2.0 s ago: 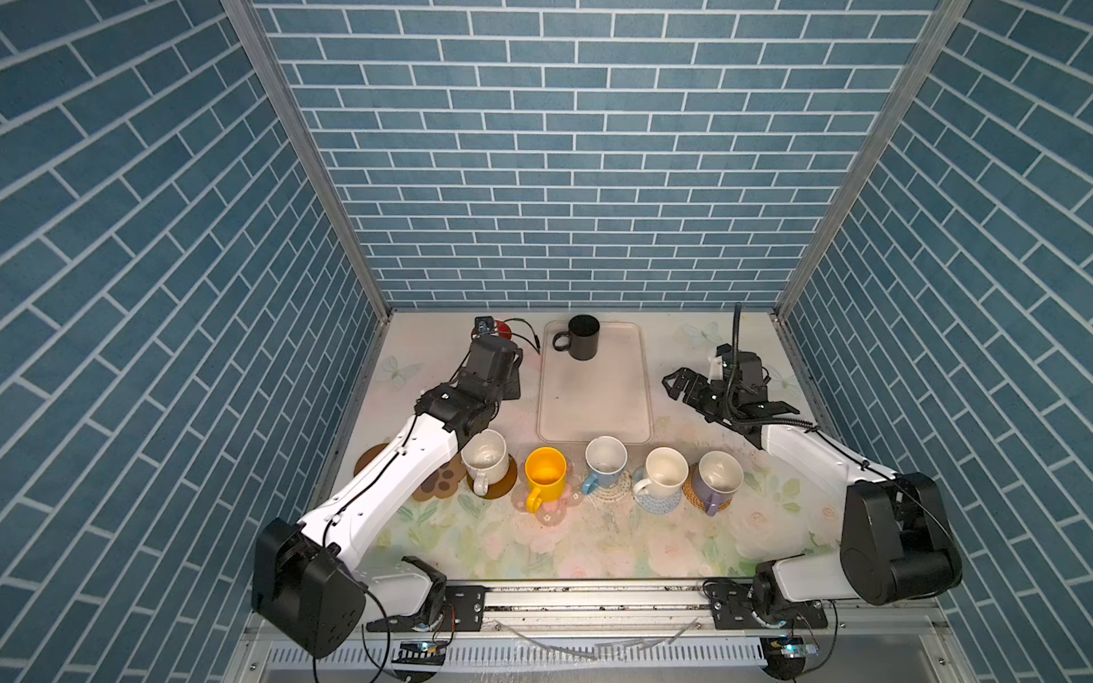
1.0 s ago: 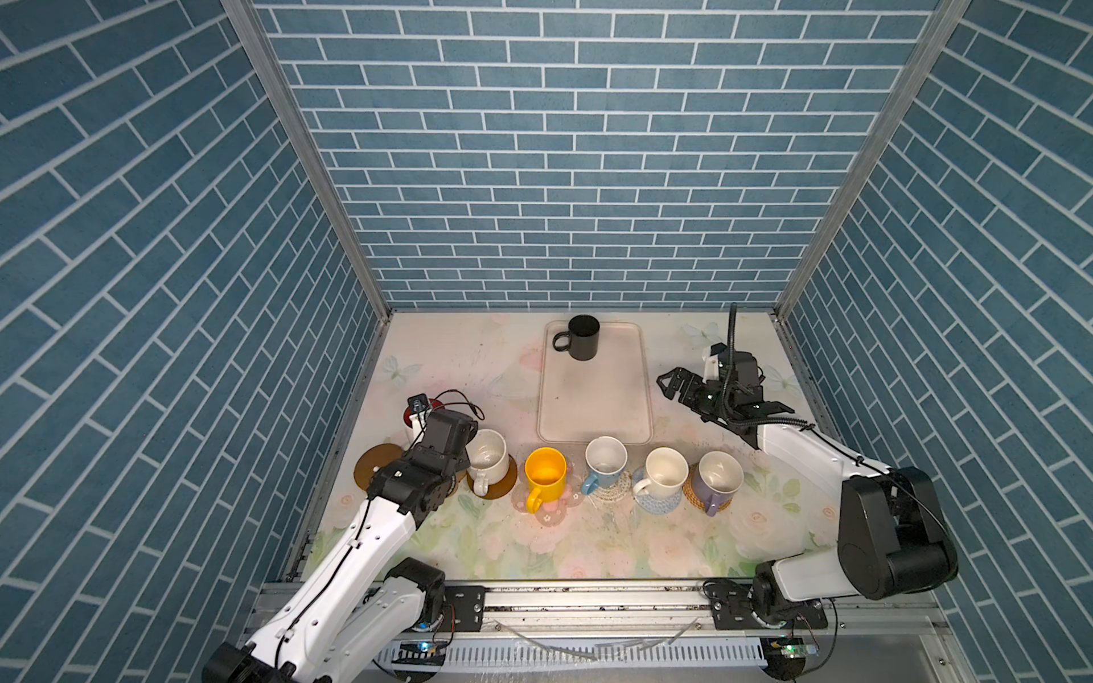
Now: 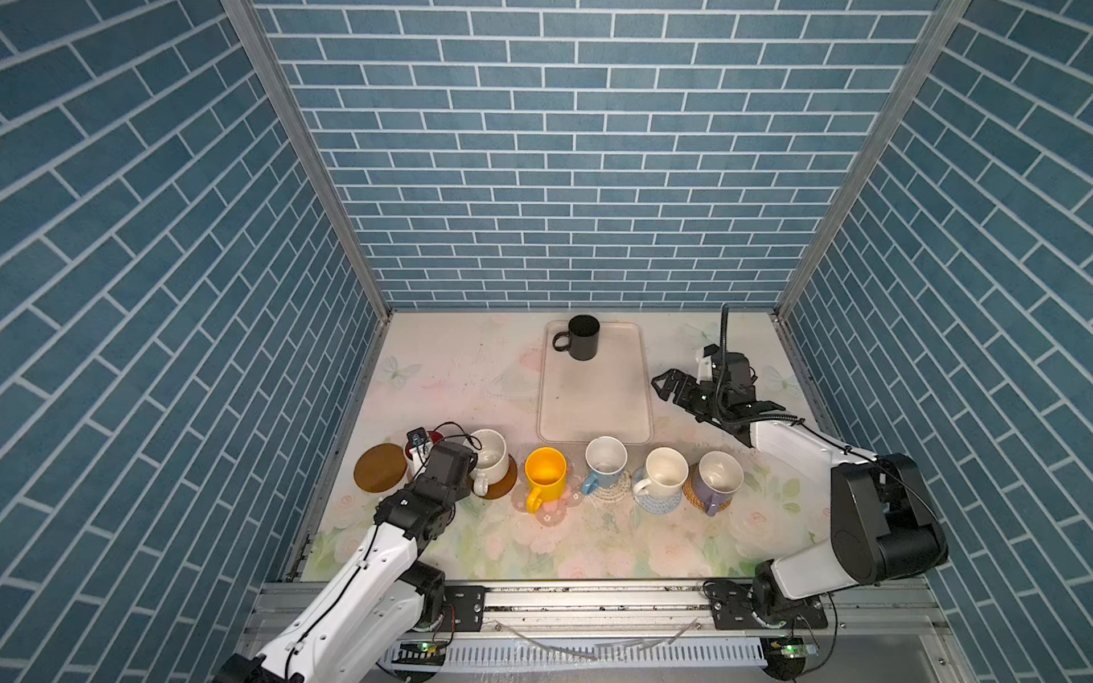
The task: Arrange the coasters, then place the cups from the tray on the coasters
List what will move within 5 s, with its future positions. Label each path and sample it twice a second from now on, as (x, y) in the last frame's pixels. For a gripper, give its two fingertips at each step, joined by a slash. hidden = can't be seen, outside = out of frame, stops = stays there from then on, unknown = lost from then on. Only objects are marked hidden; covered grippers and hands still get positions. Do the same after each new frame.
robot's left gripper: (440, 475)/(446, 472) (444, 473)/(450, 470) (443, 473)/(455, 468) (434, 472)/(456, 461) (435, 437)/(466, 427) (457, 395)/(503, 387) (506, 350)/(547, 351) (527, 327)/(564, 337) (544, 325)/(569, 334) (548, 331)/(566, 338) (555, 325)/(569, 331)

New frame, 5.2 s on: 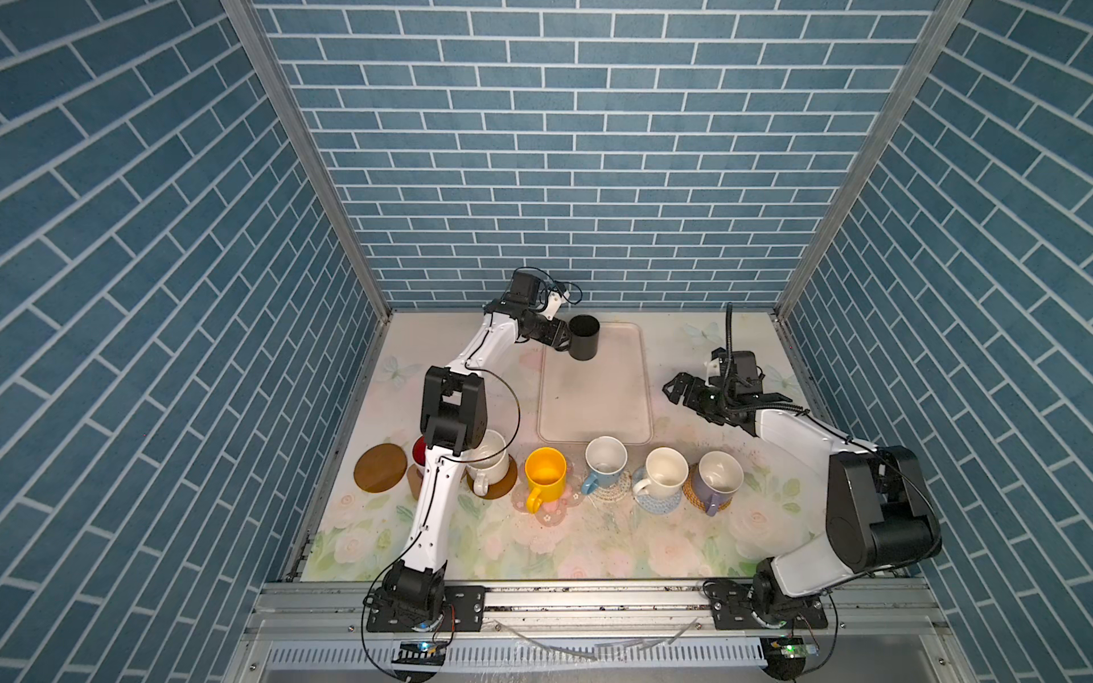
black mug: (579, 338) (584, 338) (584, 338) (584, 337) (584, 336) (583, 336) (574, 332) (548, 329) (511, 326) (449, 350) (403, 388)
robot's left gripper: (558, 327)/(570, 332) (565, 347)/(572, 351) (564, 351)/(572, 354) (569, 341)/(578, 344) (577, 342)/(581, 344) (576, 341)/(581, 344) (567, 336)/(572, 338) (547, 336)/(553, 338) (505, 344)/(512, 345) (448, 376)/(455, 375) (407, 412)/(414, 409)

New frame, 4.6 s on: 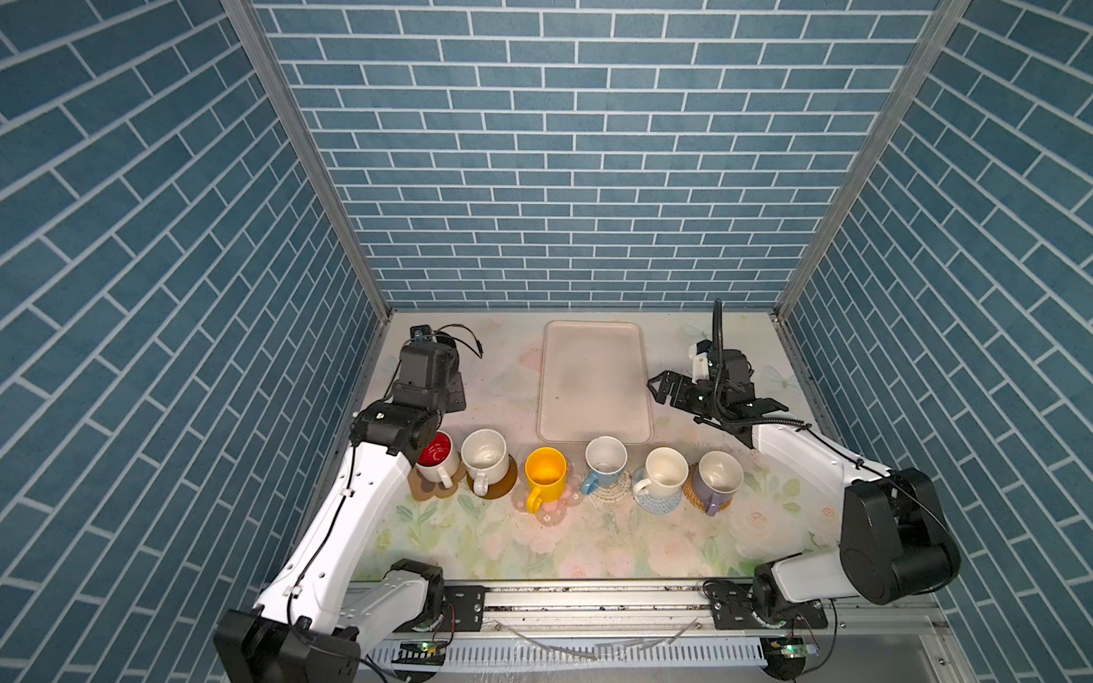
black mug: (437, 355) (394, 396) (376, 426) (370, 441) (369, 447) stops
robot's left gripper: (439, 383)/(446, 382) (399, 419)/(406, 415) (390, 445)/(397, 441) (383, 458)/(389, 452) (389, 467)/(394, 462) (390, 463)/(396, 458) (388, 462)/(393, 457) (389, 465)/(394, 459) (382, 468)/(393, 456) (374, 473)/(397, 448) (357, 435)/(394, 399)
robot's right gripper: (648, 383)/(680, 394) (645, 388)/(675, 397) (638, 391)/(668, 401) (636, 395)/(664, 404) (634, 397)/(663, 406) (634, 398)/(663, 408) (636, 402)/(665, 411) stops

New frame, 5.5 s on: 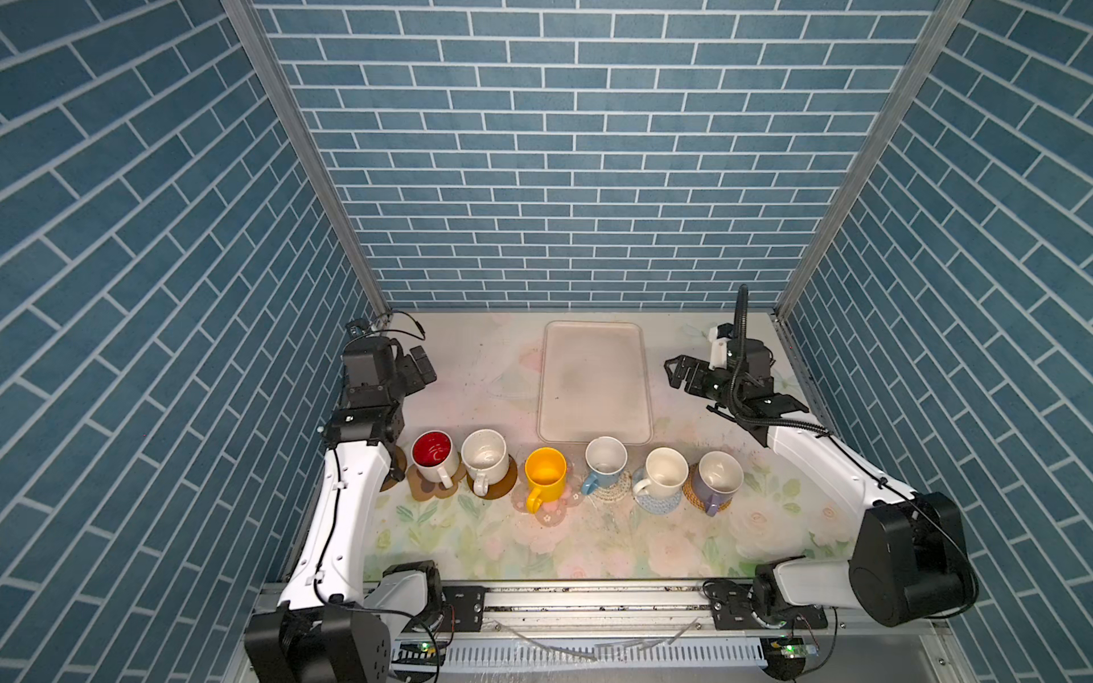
robot's left gripper: (374, 374)/(420, 355) (409, 365)/(451, 359) (428, 369)/(467, 368) (434, 372)/(472, 372) (434, 385)/(472, 386) (435, 388)/(473, 390) (439, 395)/(478, 398) (436, 392)/(476, 396) (434, 392)/(474, 395) (430, 393)/(471, 394) (421, 395)/(462, 392)
robot's right gripper: (666, 364)/(701, 374) (702, 362)/(745, 364) (734, 378)/(778, 386) (738, 381)/(782, 389) (737, 399)/(781, 408) (740, 397)/(783, 407) (741, 400)/(785, 411) (740, 400)/(784, 411) (730, 408)/(773, 416) stops

